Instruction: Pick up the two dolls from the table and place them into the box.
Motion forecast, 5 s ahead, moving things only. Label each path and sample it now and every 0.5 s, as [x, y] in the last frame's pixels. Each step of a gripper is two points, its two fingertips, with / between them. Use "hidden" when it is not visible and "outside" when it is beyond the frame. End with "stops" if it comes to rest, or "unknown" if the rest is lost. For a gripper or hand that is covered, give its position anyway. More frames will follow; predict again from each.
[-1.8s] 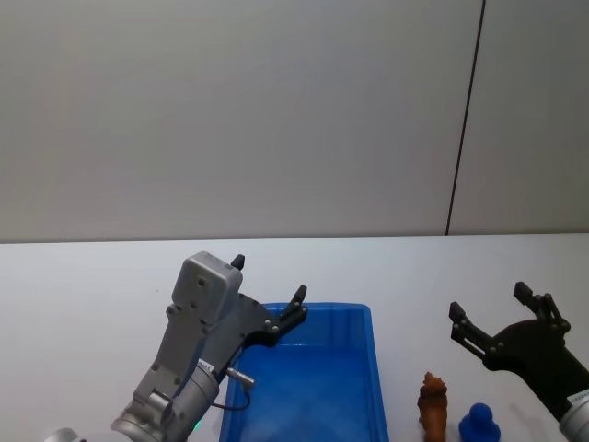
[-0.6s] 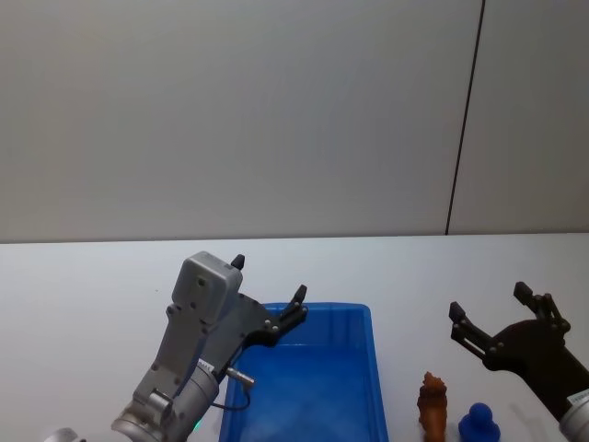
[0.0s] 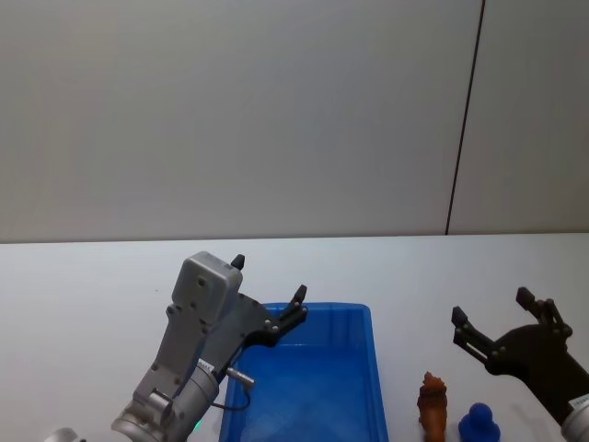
blue rubber duck: [480, 425] [480, 425] [480, 425] [480, 425] [481, 425] [482, 424] [471, 396] [448, 366] [387, 362] [346, 368] [342, 364]
robot's right gripper: [456, 313]/[517, 294] [464, 339]/[525, 323] [470, 372]/[531, 357] [465, 400]/[523, 382] [457, 415]/[501, 399] [466, 414]/[484, 407] [467, 388]/[480, 382] [437, 351]/[447, 346] [373, 352]/[381, 346] [312, 370]/[325, 359] [300, 379]/[335, 349]

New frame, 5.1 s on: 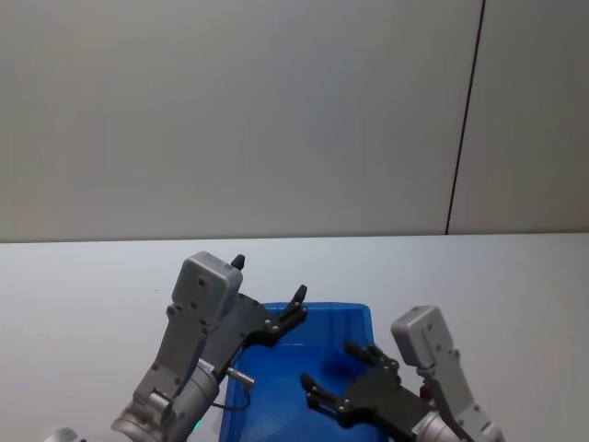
brown toy lion: [433, 410] [433, 410] [433, 410] [432, 410] [431, 409] [431, 409] [433, 395] [424, 369] [376, 357] [333, 369] [306, 402]
robot's right gripper: [304, 378]/[343, 347] [344, 379]/[396, 347] [387, 391]/[444, 364] [408, 412]/[466, 389] [403, 426]/[460, 404] [409, 428]/[444, 416] [424, 423]/[444, 416] [418, 386]/[438, 378] [368, 362]/[387, 352] [321, 373]/[350, 356] [314, 371]/[365, 343]

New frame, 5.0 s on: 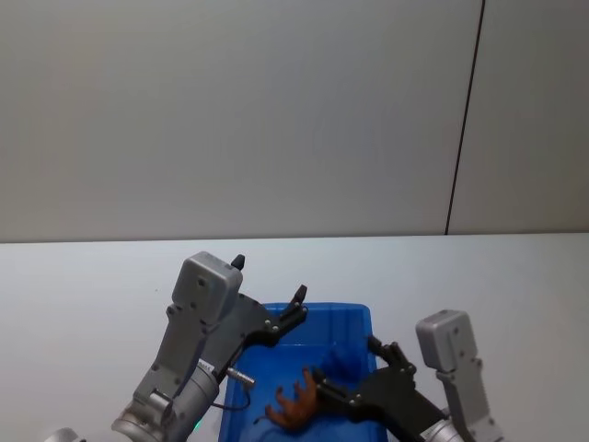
robot's left gripper: [239, 259]/[298, 288] [239, 259]/[298, 288] [239, 259]/[298, 288] [229, 262]/[288, 290] [187, 285]/[249, 306] [149, 319]/[212, 331] [136, 346]/[198, 353] [132, 371]/[194, 374] [137, 392]/[199, 393] [150, 402]/[195, 402] [162, 405]/[185, 404]
robot's right gripper: [314, 371]/[365, 343] [364, 357]/[421, 333] [408, 361]/[468, 343] [422, 363]/[483, 347] [426, 364]/[488, 348] stops

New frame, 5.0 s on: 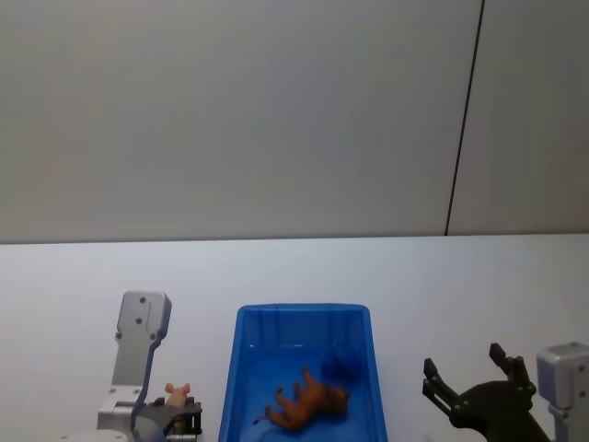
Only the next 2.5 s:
pink toy pig: [176, 415] [178, 378] [179, 341] [210, 344] [241, 348] [265, 351]
robot's left gripper: [162, 405]/[185, 404] [163, 406]/[185, 406] [166, 330]/[188, 334] [185, 272]/[208, 279] [223, 260]/[244, 269] [260, 263]/[292, 281]

